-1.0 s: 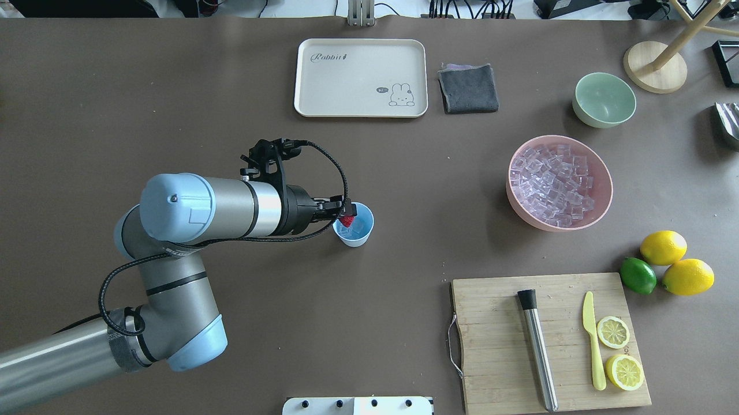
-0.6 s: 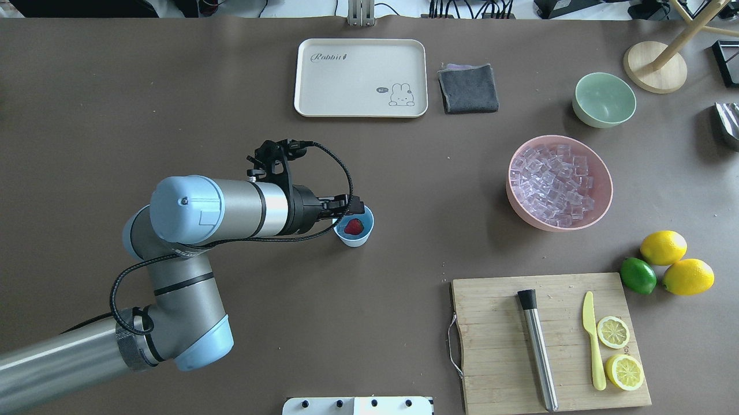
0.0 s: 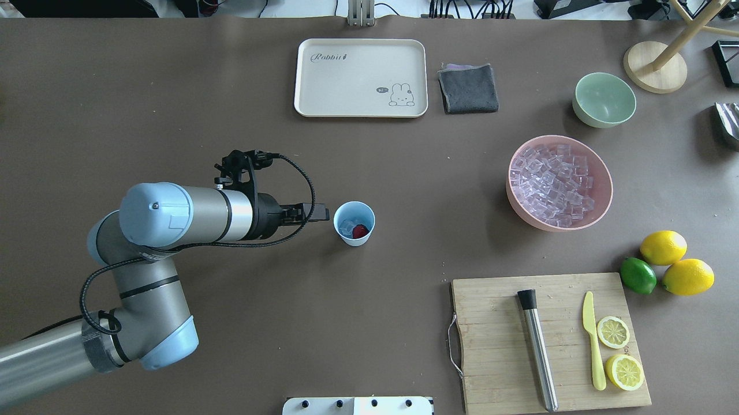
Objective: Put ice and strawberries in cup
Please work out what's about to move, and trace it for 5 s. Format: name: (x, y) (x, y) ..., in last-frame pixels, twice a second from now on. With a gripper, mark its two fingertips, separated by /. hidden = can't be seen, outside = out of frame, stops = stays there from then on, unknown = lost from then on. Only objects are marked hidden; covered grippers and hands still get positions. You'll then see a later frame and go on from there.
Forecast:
robot's left gripper: (291, 217)/(326, 213) (182, 182)/(215, 184) (19, 151)/(52, 165) outside outside outside outside outside outside stops

